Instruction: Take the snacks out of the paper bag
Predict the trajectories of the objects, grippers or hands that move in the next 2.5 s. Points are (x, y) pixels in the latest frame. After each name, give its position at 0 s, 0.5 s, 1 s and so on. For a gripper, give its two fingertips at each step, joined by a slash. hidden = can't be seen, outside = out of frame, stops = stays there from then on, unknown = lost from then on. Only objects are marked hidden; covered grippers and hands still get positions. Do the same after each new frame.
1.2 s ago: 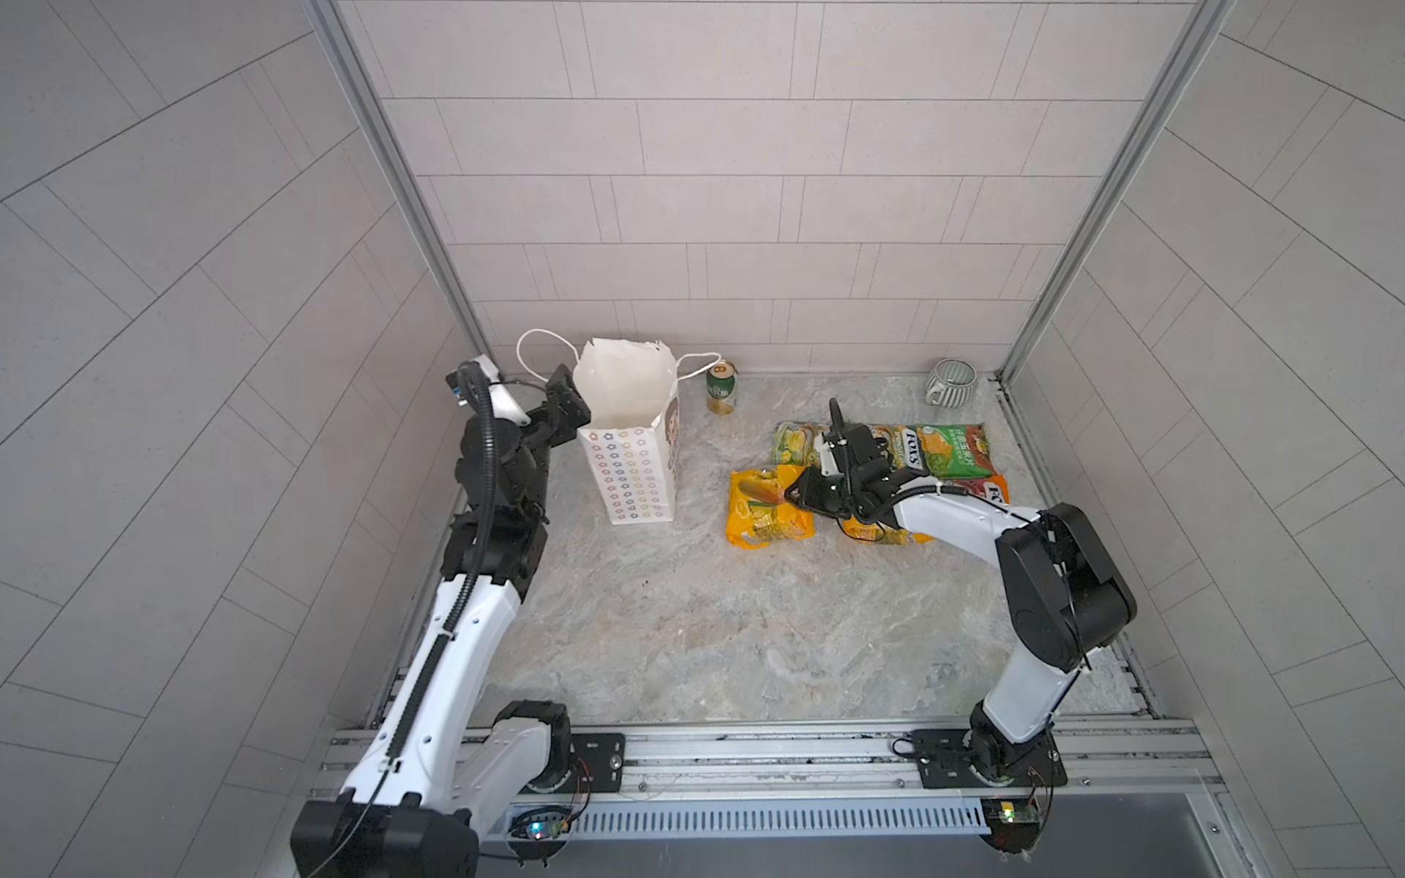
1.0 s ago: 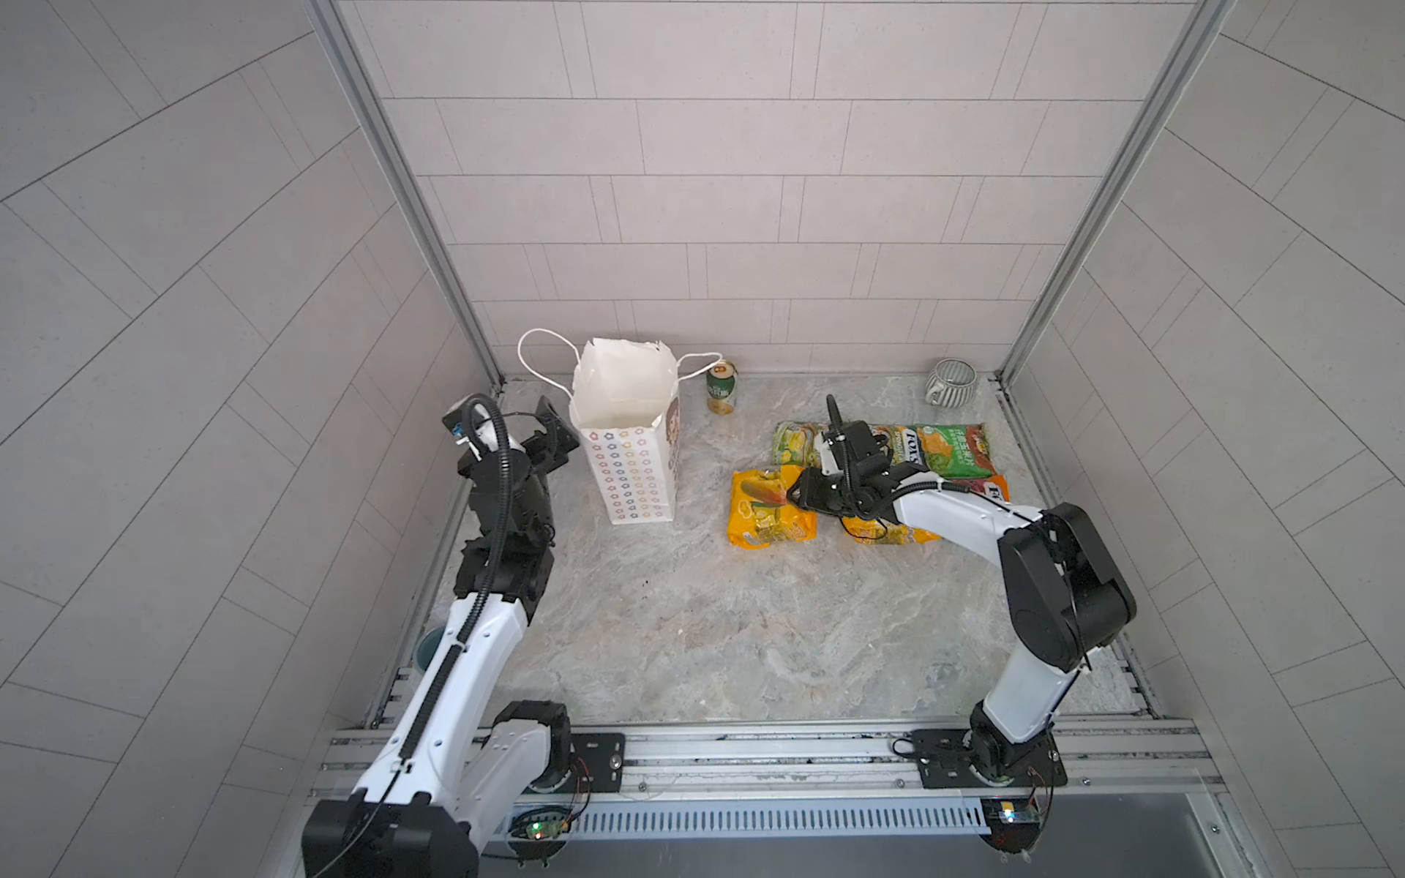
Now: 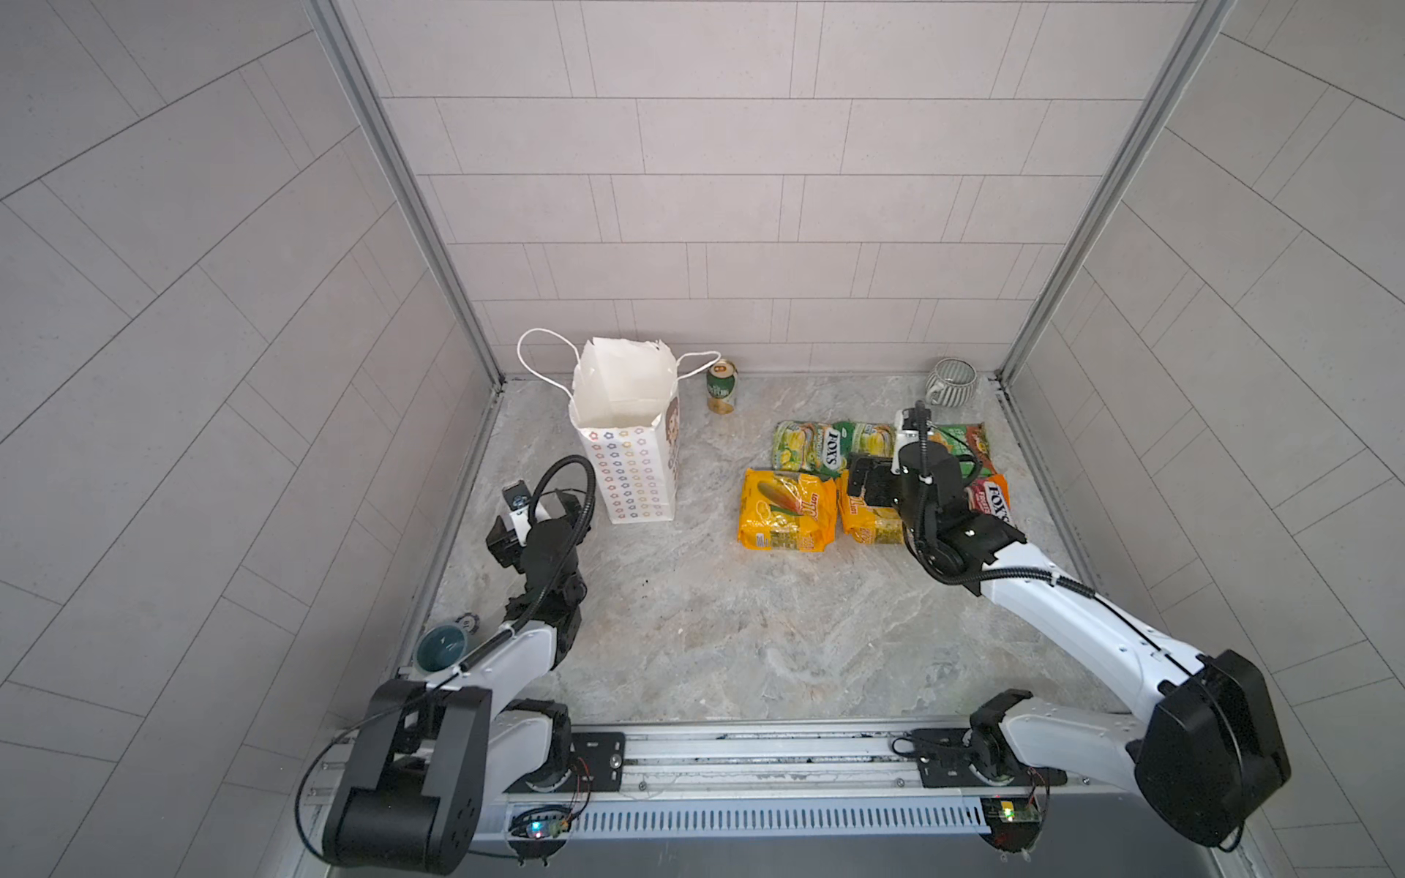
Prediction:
left gripper: (490, 538)/(575, 496) (504, 531)/(589, 506) (516, 520)/(607, 500) (520, 509)/(612, 489) stops
right gripper: (850, 487)/(856, 459) (900, 511)/(944, 495) (913, 509)/(1001, 515) (914, 502)/(999, 512) stops

